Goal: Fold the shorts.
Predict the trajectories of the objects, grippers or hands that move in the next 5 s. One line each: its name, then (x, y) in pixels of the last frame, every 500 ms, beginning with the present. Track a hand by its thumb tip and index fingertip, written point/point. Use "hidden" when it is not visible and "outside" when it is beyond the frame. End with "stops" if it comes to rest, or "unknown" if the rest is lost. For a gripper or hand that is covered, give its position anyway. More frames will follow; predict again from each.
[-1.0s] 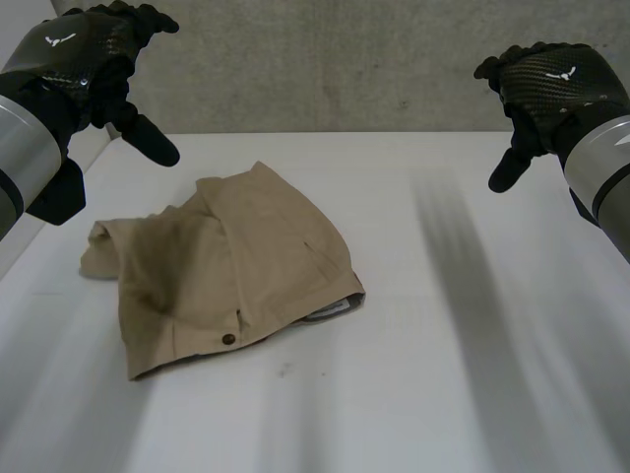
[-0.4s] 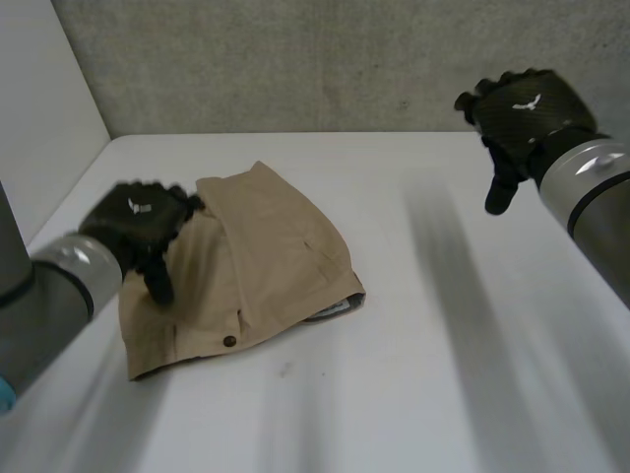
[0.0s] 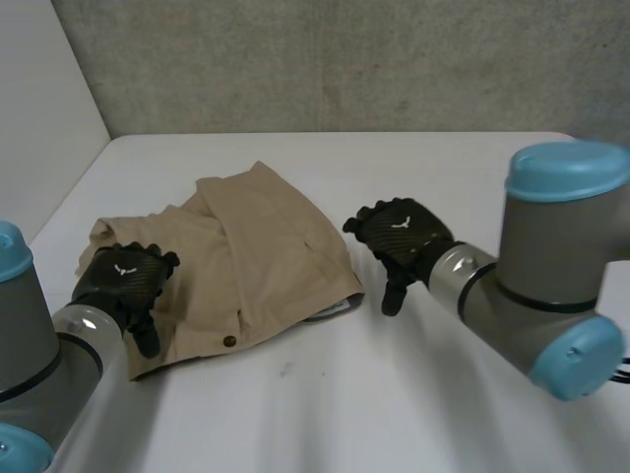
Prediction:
khaki shorts: (224, 268) (238, 258) (278, 247) (364, 239) (364, 239) (363, 235) (359, 227) (359, 226) (345, 288) (345, 295) (353, 285)
left robot hand: (152, 353)/(176, 260) (145, 348)/(168, 253) (141, 341)/(163, 243) (156, 330)/(180, 231) (204, 298)/(231, 207) (216, 309)/(242, 227) (235, 312)/(259, 247) (237, 301)/(254, 269) (184, 375)/(210, 339) (227, 278)/(250, 244) (245, 227)/(270, 175)
right robot hand: (390, 311)/(345, 229) (381, 241)/(358, 190) (408, 175)/(399, 135) (475, 210)/(458, 135) (464, 316)/(449, 266) (469, 293)/(460, 267) (477, 253)/(469, 226) (477, 255)/(468, 229) (478, 353)/(453, 325) (480, 300)/(455, 272) (489, 254)/(470, 203)

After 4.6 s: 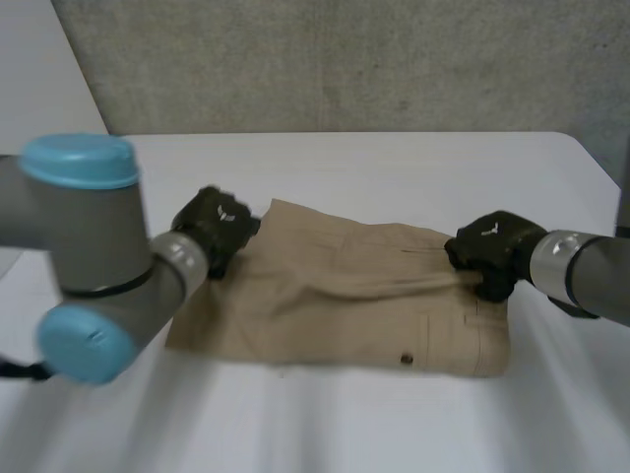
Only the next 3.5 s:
khaki shorts: (345, 296) (354, 284) (364, 271) (366, 269) (385, 269) (405, 264) (385, 273) (355, 286)
left robot hand: (234, 262)/(256, 229) (247, 220)/(273, 165) (260, 178)/(290, 101) (247, 244)/(274, 151) (241, 267)/(266, 170) (224, 270)/(247, 167) (256, 284)/(277, 189) (301, 302)/(320, 218)
right robot hand: (480, 292)/(456, 264) (491, 246)/(473, 191) (502, 201)/(491, 118) (483, 322)/(468, 258) (511, 318)/(499, 283) (454, 245)/(429, 212) (420, 260)/(393, 212) (397, 299)/(371, 232)

